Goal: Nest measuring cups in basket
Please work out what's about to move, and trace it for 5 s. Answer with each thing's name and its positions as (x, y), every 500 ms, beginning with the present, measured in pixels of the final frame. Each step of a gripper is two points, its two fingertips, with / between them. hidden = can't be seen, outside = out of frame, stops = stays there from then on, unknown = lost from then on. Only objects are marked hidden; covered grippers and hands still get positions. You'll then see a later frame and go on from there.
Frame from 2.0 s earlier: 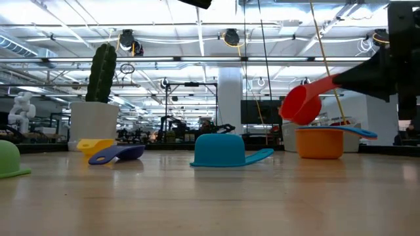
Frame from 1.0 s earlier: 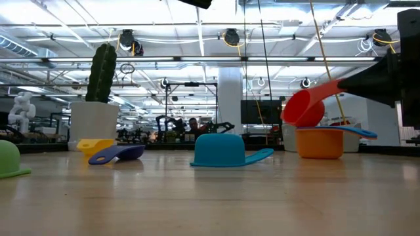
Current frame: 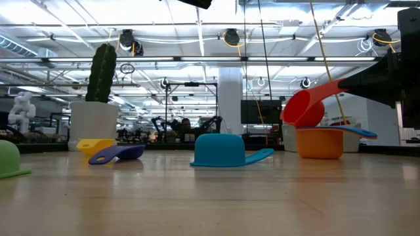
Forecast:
red measuring cup: (308, 105) (308, 104) (308, 104) (308, 104) (308, 105) (315, 111) (318, 110) (318, 121) (317, 132) (316, 136) (316, 136)
robot's left gripper: (210, 6)/(211, 2) (210, 6)/(212, 2) (210, 5)/(212, 2) (210, 5)/(212, 2) (212, 2)/outside outside (214, 0)/outside (214, 0)/outside outside outside outside
robot's right gripper: (339, 83)/(339, 84) (341, 81)/(341, 82) (341, 81)/(341, 82) (341, 81)/(341, 82) (340, 83)/(341, 84) (339, 81)/(341, 90) (339, 64)/(342, 81) (342, 50)/(343, 67) (356, 44)/(353, 61) (279, 28)/(280, 36) (275, 114)/(275, 114)

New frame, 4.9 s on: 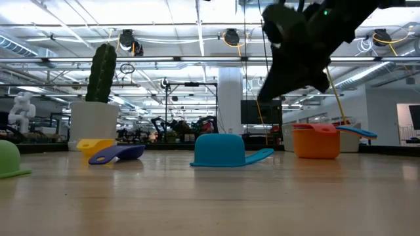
red measuring cup: (316, 136) (317, 136) (317, 136) (317, 136) (318, 136) (320, 135) (321, 135) (321, 135) (323, 134) (326, 133) (316, 135)
blue measuring cup: (324, 138) (324, 138) (320, 138) (320, 138) (320, 138) (321, 138) (321, 138) (321, 138) (322, 136) (325, 135) (316, 137)
robot's right gripper: (262, 102)/(262, 102) (321, 135)/(321, 135) (331, 120)/(331, 120) (328, 107)/(330, 108) (346, 131)/(346, 131) (364, 119)/(364, 119) (353, 107)/(356, 107) (354, 123)/(361, 115) (349, 137)/(348, 129) (354, 141)/(352, 136) (355, 141)/(352, 137)

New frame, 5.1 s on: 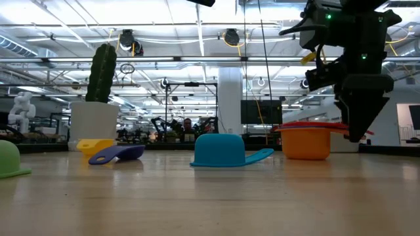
teal measuring cup: (224, 151) (224, 151) (224, 151) (224, 151) (224, 151) (224, 151) (224, 151) (216, 152) (203, 153) stops
robot's left gripper: (214, 4)/(214, 1) (214, 5)/(213, 2) (213, 5)/(213, 2) outside outside outside (248, 96)/(262, 99) (243, 147)/(251, 151) (254, 156)/(257, 158) (279, 124)/(283, 127) (272, 147)/(280, 161)
robot's right gripper: (356, 141)/(350, 137) (354, 140)/(350, 138) (349, 137)/(347, 137) (348, 136)/(348, 137) (328, 103)/(333, 110) (316, 44)/(317, 67) (327, 26)/(322, 49) (333, 22)/(327, 45) (333, 22)/(327, 45) (333, 22)/(327, 45) (329, 22)/(324, 45)

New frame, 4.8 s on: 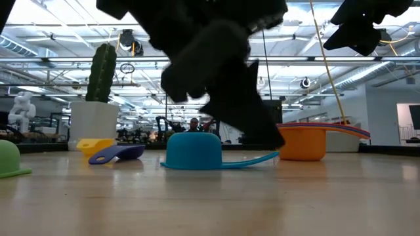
teal measuring cup: (201, 153) (201, 153) (201, 153) (201, 153) (201, 153) (202, 149) (211, 105) (237, 60) (276, 54) (294, 66) (297, 66)
robot's left gripper: (277, 137)/(282, 146) (263, 120)/(272, 122) (207, 66)/(205, 58) (181, 73)/(178, 67) (191, 65)/(189, 57) (179, 57)/(175, 46) (167, 30)/(162, 17) outside outside outside outside
robot's right gripper: (333, 22)/(327, 45) (321, 13)/(308, 41) (291, 110)/(272, 108) (291, 155)/(268, 134) (277, 165)/(257, 144) (268, 164)/(264, 160) (262, 113)/(262, 112) (284, 39)/(284, 39) (325, 31)/(325, 31) (349, 46)/(349, 46) (353, 57)/(353, 57)

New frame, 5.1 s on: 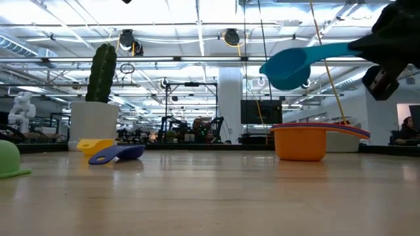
red measuring cup: (308, 136) (308, 136) (308, 136) (307, 136) (307, 136) (306, 136) (304, 136) (297, 136) (293, 137) stops
orange measuring cup: (304, 142) (304, 142) (304, 142) (303, 142) (303, 142) (302, 142) (300, 142) (294, 142) (290, 142) stops
blue measuring cup: (308, 138) (308, 138) (308, 138) (307, 138) (306, 138) (305, 138) (303, 138) (297, 138) (293, 139) stops
teal measuring cup: (297, 65) (297, 85) (300, 97) (304, 108) (305, 112) (306, 114) (306, 115) (298, 115) (293, 117) (292, 132) (292, 132)
robot's right gripper: (350, 57)/(350, 57) (346, 72)/(346, 72) (345, 86)/(345, 86) (345, 91)/(344, 94) (347, 98)/(346, 103) (351, 107)/(352, 111) (348, 108)/(348, 112) (339, 107)/(339, 110) (330, 107)/(332, 109) (319, 92)/(320, 94) (306, 60)/(306, 63)

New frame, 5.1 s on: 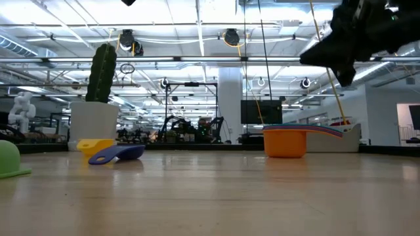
yellow measuring cup: (95, 146) (95, 146) (95, 146) (95, 146) (95, 146) (95, 145) (91, 141) (107, 121) (154, 78) (186, 64) (197, 64)
robot's left gripper: outside outside (14, 48)/outside (78, 116)/(57, 131) (89, 128)/(74, 141) (101, 138)/(87, 149) (101, 144)/(100, 145) (113, 125)/(113, 125) (176, 68)/(176, 68) (201, 57)/(201, 57) (208, 62)/(208, 62)
robot's right gripper: (302, 56)/(302, 58) (295, 14)/(294, 18) (299, 5)/(298, 9) (298, 3)/(296, 7) outside outside outside (282, 18)/(281, 21) (269, 18)/(268, 19) (259, 21)/(261, 18) (229, 33)/(232, 28)

